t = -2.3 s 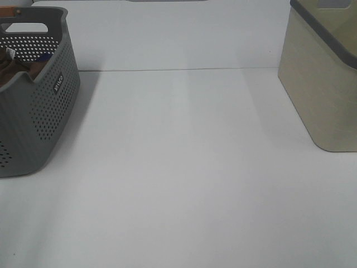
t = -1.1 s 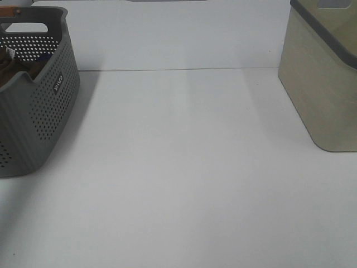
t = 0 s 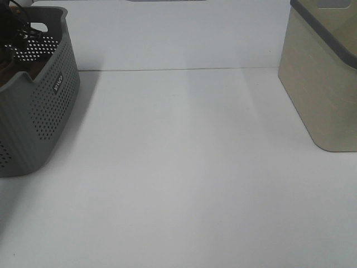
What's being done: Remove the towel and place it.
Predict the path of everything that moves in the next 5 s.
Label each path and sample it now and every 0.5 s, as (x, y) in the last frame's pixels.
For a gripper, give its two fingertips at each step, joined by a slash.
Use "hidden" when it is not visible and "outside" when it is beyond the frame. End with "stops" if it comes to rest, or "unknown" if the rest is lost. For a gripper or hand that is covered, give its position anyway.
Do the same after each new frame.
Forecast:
brown towel: (16, 70) (16, 70) (16, 70) (15, 68) (20, 54) (25, 38) (52, 32) (118, 56) (131, 55) (136, 56) (142, 57)
left gripper: (2, 56)/(22, 51) (4, 61)/(18, 59) (8, 67)/(12, 66) (5, 59)/(9, 59) outside outside outside outside outside outside outside
right gripper: outside outside outside outside outside outside outside outside (308, 135)/(331, 118) (281, 98)/(303, 86) (249, 78)/(276, 66)

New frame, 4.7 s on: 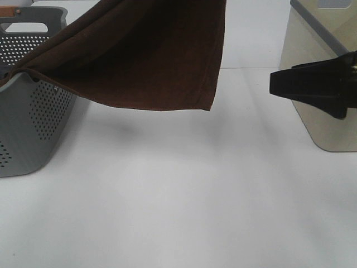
brown towel: (137, 56) (144, 56) (147, 53) (148, 53) (148, 52) (149, 54) (149, 55) (148, 56) (133, 75) (140, 81) (184, 66)
right gripper: (271, 84)/(292, 74) (240, 88)/(266, 76) (215, 98)/(237, 86) (201, 83)/(219, 71) (205, 77)/(221, 67) (216, 80)/(226, 73) (217, 67)/(223, 62) (225, 49)/(230, 46) (198, 76)/(202, 72) (197, 107)/(201, 104) (254, 73)/(259, 70)

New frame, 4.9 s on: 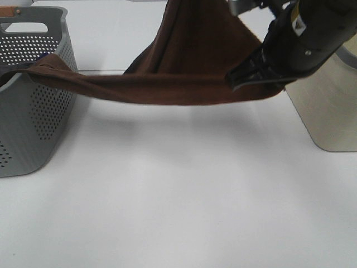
brown towel: (170, 65) (222, 68) (275, 71) (243, 72) (207, 63) (186, 31) (189, 43) (190, 53) (193, 87) (195, 142) (196, 185)
left gripper: outside outside outside outside outside outside outside (114, 4)/(117, 4) (102, 60)/(107, 59) (89, 162)/(95, 161) (106, 256)/(114, 255)
right gripper: (254, 73)/(259, 70) outside outside outside outside outside outside (255, 12)/(259, 12) (269, 67)/(273, 68) (296, 170)/(302, 172) (323, 257)/(329, 257)

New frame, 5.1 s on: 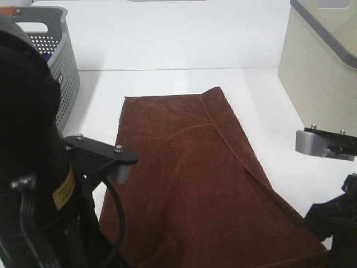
brown towel: (196, 191) (187, 194) stops
left gripper: (109, 267)/(116, 267) (91, 267)/(101, 267) (81, 267)/(109, 267) (64, 171)/(111, 185) (65, 47)/(113, 46) (82, 62)/(119, 63) (111, 67)/(142, 69) (113, 71)/(143, 74) stops
right gripper: (326, 267)/(333, 267) (337, 267)/(352, 267) (324, 267)/(356, 267) (287, 166)/(325, 161) (252, 82)/(273, 80) (217, 67)/(232, 64) (204, 95)/(217, 92) (199, 103)/(212, 100) (195, 103)/(208, 99) (201, 108)/(215, 105) (198, 108)/(212, 104)

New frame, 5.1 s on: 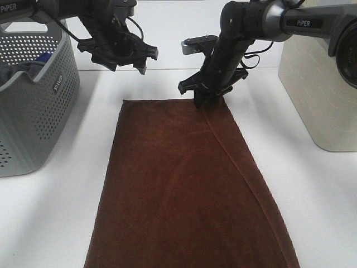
brown towel: (186, 194) (186, 194) (186, 194) (186, 194) (186, 194) (185, 194) (184, 193) (181, 189) (178, 173) (178, 166) (177, 169)
left gripper: (113, 71)/(143, 75) (113, 71)/(143, 75) (113, 71)/(143, 75) (113, 71)/(143, 75) (115, 76)/(143, 79) (119, 92)/(142, 95) (124, 98)/(135, 100) (128, 95)/(131, 95) (133, 64)/(136, 63) (137, 58)/(140, 57) (135, 73)/(139, 71)
right gripper: (197, 108)/(212, 104) (199, 112)/(211, 109) (206, 113)/(213, 111) (211, 109)/(214, 107) (216, 95)/(220, 94) (217, 96)/(221, 95) (219, 94)/(222, 93) (225, 84)/(228, 83) (234, 57)/(237, 56) (234, 51)/(237, 49) (232, 65)/(235, 64)

